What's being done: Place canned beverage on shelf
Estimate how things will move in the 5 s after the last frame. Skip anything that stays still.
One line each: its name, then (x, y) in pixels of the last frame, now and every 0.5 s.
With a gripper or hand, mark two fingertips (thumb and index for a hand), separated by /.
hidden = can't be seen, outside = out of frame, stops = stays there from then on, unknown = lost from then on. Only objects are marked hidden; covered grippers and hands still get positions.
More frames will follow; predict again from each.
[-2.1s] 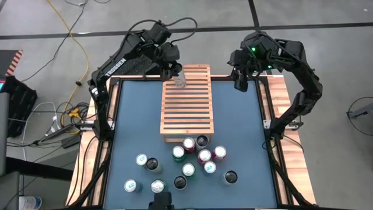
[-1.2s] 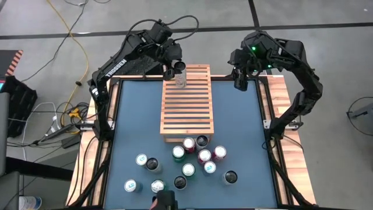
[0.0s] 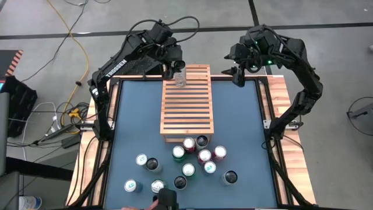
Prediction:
hand on the right: outside outside outside outside outside outside outside (198, 209)/(200, 206) (196, 209)/(198, 205) (195, 209)/(198, 205) (200, 203)/(205, 196)
robot's left gripper: (182, 60)/(181, 70) (182, 58)/(182, 68) (184, 59)/(184, 69) (186, 62)/(186, 73) (183, 59)/(184, 70) (169, 52)/(171, 64) (164, 53)/(165, 65) (163, 54)/(164, 66) stops
robot's right gripper: (222, 72)/(225, 60) (222, 72)/(224, 60) (222, 72)/(224, 59) (222, 72)/(224, 59) (218, 73)/(221, 60) (186, 68)/(189, 54) (177, 73)/(180, 56) (176, 73)/(179, 59) (178, 73)/(181, 60) (176, 77)/(178, 67) (182, 67)/(184, 59)

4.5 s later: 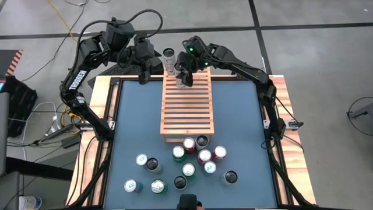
silver can with black lid: (181, 75) (184, 69) (187, 64) stops
hand on the right: (195, 209)/(198, 205) (200, 203)/(205, 196) (205, 196)/(212, 187) (208, 191)/(216, 179) (205, 189)/(212, 177) (204, 189)/(211, 177) (206, 190)/(211, 178) (210, 191)/(213, 179) (213, 192)/(215, 180) (232, 198)/(237, 178) (225, 197)/(231, 179)
robot's right gripper: (176, 77)/(178, 67) (182, 67)/(184, 59) (185, 61)/(185, 53) (187, 59)/(187, 50) (185, 62)/(185, 54) (185, 63)/(185, 54) (184, 64)/(184, 54) (182, 64)/(182, 52) (184, 58)/(183, 46) (205, 42)/(206, 37) (197, 53)/(197, 53)

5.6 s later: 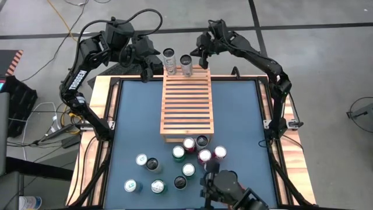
hand on the right: (219, 197)/(225, 178) (231, 198)/(237, 183) (229, 199)/(234, 185) (212, 198)/(216, 185) (205, 197)/(208, 185) (203, 198)/(205, 186) (205, 197)/(205, 184) (208, 196)/(206, 183) (208, 195)/(205, 182) (206, 194)/(205, 181) (204, 193)/(206, 180)
robot's right gripper: (191, 53)/(191, 53) (205, 48)/(205, 48) (200, 65)/(201, 55) (188, 68)/(191, 55) (185, 67)/(187, 54) (182, 65)/(184, 54) (184, 63)/(184, 56) (187, 59)/(186, 51) (186, 58)/(185, 50) (186, 62)/(184, 54) (185, 61)/(185, 53)

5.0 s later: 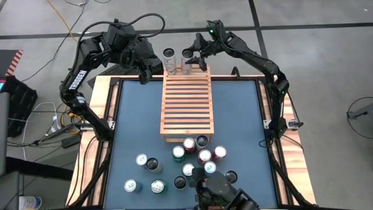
hand on the right: (204, 193)/(206, 180) (205, 193)/(207, 180) (204, 193)/(207, 180) (202, 191)/(207, 179) (202, 189)/(206, 176) (202, 186)/(205, 175) (203, 186)/(207, 177) stops

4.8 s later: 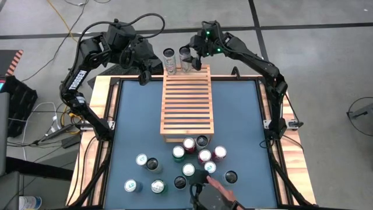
hand on the right: (204, 189)/(207, 177) (204, 187)/(209, 176) (206, 186)/(211, 175) (205, 187)/(208, 175) (204, 188)/(207, 177) (203, 190)/(206, 177) (201, 191)/(203, 177) (201, 191)/(205, 182) (202, 191)/(205, 181) (205, 191)/(207, 180) (218, 195)/(221, 185)
robot's left gripper: (158, 58)/(161, 69) (158, 59)/(161, 69) (158, 59)/(161, 69) (158, 58)/(161, 69) (158, 58)/(161, 69) (158, 58)/(161, 69) (158, 58)/(161, 69) (158, 58)/(161, 69) (158, 58)/(161, 69) (158, 58)/(161, 69) (164, 51)/(167, 63)
robot's right gripper: (183, 59)/(186, 48) (184, 55)/(185, 47) (184, 54)/(186, 47) (184, 55)/(185, 48) (184, 57)/(184, 49) (183, 61)/(183, 51) (182, 61)/(183, 51) (182, 60)/(183, 50) (183, 61)/(183, 50) (182, 62)/(184, 48) (187, 52)/(189, 36)

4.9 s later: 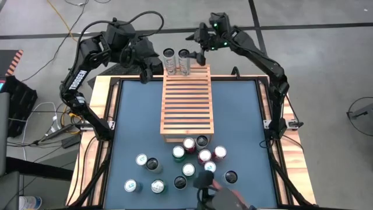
hand on the left: outside outside (160, 208)/(155, 198) (165, 201)/(161, 187) (167, 195)/(164, 181) (167, 194)/(164, 181) (166, 194)/(163, 181) (166, 196)/(162, 184) (166, 200)/(162, 187) (167, 202)/(163, 189) (168, 204)/(163, 191)
hand on the right: (210, 192)/(213, 181) (249, 209)/(252, 201) outside outside outside outside outside outside outside outside outside
robot's left gripper: (160, 54)/(164, 65) (182, 51)/(184, 62) (185, 44)/(188, 58) (187, 45)/(189, 59) (187, 47)/(189, 60) (187, 51)/(188, 63) (186, 50)/(187, 61) (187, 50)/(190, 60) stops
robot's right gripper: (185, 53)/(187, 39) (203, 42)/(208, 25) (211, 53)/(214, 38) (210, 54)/(213, 39) (211, 57)/(215, 42) (211, 57)/(215, 42) (211, 57)/(214, 42) (211, 57)/(214, 42) (212, 56)/(216, 41) (211, 53)/(216, 41) (212, 51)/(217, 39)

